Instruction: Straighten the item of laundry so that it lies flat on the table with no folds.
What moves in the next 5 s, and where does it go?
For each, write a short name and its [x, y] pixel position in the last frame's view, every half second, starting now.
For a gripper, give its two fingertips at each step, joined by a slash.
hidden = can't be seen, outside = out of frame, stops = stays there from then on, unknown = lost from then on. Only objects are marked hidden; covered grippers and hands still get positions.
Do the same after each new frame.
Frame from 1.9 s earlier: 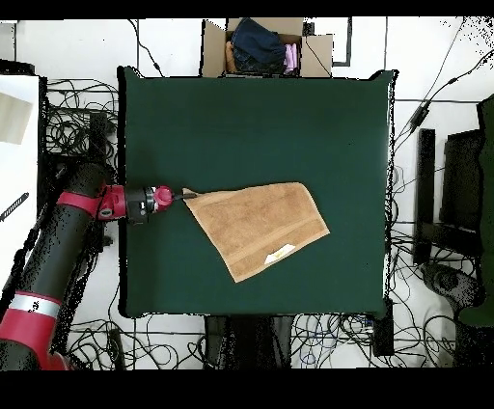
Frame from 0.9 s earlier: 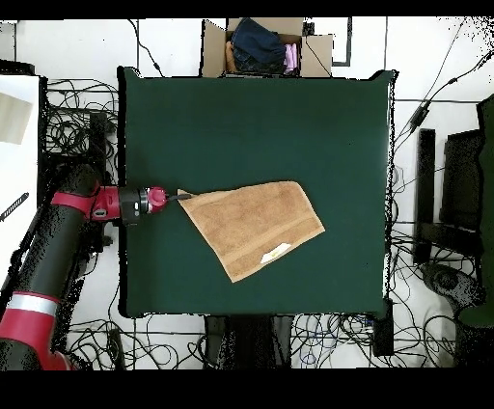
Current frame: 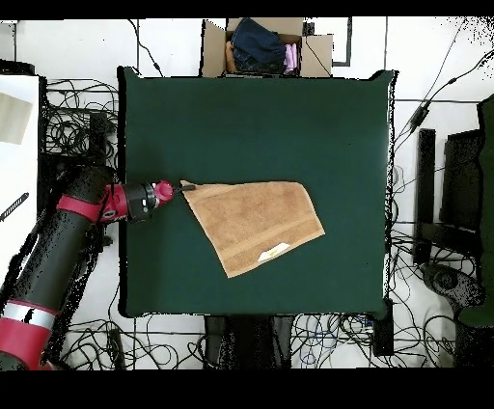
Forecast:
gripper: [193, 185]/[193, 185] [195, 184]/[195, 184] [195, 184]/[195, 184] [195, 185]/[195, 185] [197, 180]/[197, 180] [200, 171]/[200, 171] stops

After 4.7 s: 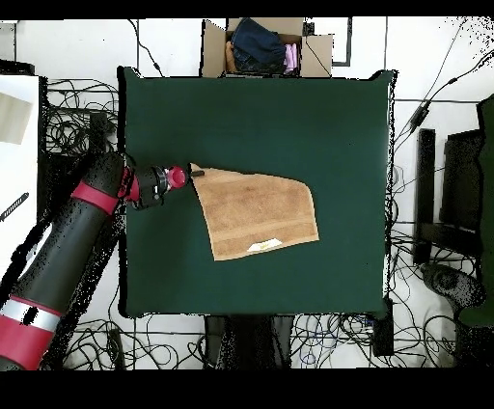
gripper: [202, 170]/[202, 170] [203, 167]/[203, 167] [201, 167]/[201, 167] [204, 167]/[204, 167] [208, 171]/[208, 171] [209, 171]/[214, 171] [211, 173]/[218, 173] [211, 174]/[218, 174] [213, 175]/[219, 176] [220, 179]/[220, 179] [220, 177]/[220, 177]

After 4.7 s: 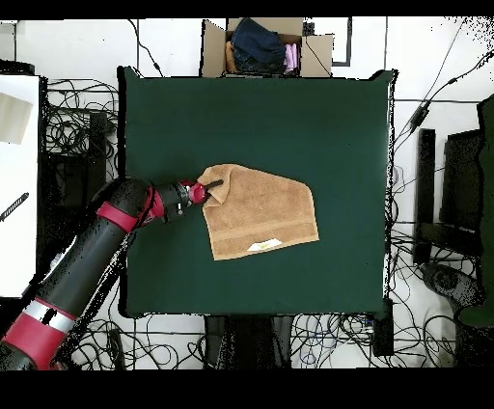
gripper: [220, 178]/[220, 178] [220, 176]/[220, 176] [219, 176]/[219, 176] [219, 175]/[219, 175] [219, 180]/[219, 180] [220, 193]/[220, 193] [218, 197]/[218, 197] [216, 194]/[216, 194] [214, 192]/[214, 192] [214, 189]/[214, 189] [214, 183]/[214, 183]

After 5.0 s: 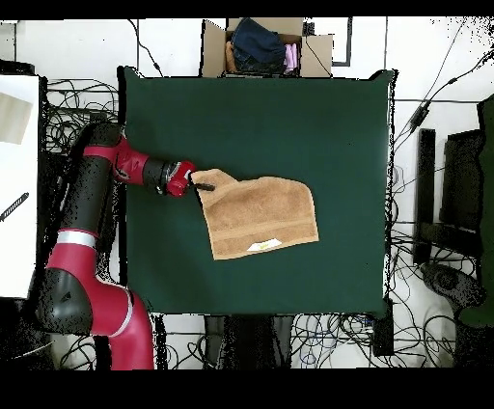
tan towel: [255, 212] [256, 214] [258, 213] [258, 213] [257, 212] [256, 213] [255, 213] [254, 213] [251, 215] [241, 218] [239, 218]
gripper: [214, 183]/[214, 183] [215, 186]/[215, 186] [223, 185]/[223, 185] [224, 182]/[224, 182] [221, 182]/[221, 182] [217, 186]/[217, 186] [214, 187]/[214, 187] [213, 188]/[213, 188] [207, 195]/[207, 195] [194, 208]/[194, 208] [190, 212]/[190, 212]

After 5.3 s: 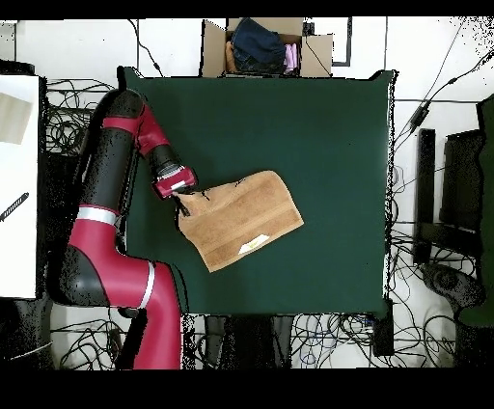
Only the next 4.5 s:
tan towel: [239, 218] [239, 218] [238, 217] [238, 217] [245, 203] [236, 180] [235, 176] stops
gripper: [191, 212]/[191, 212] [193, 212]/[193, 212] [193, 212]/[189, 213] [197, 209]/[182, 216] [221, 189]/[211, 200] [201, 117]/[210, 123] [207, 123]/[217, 125] stops

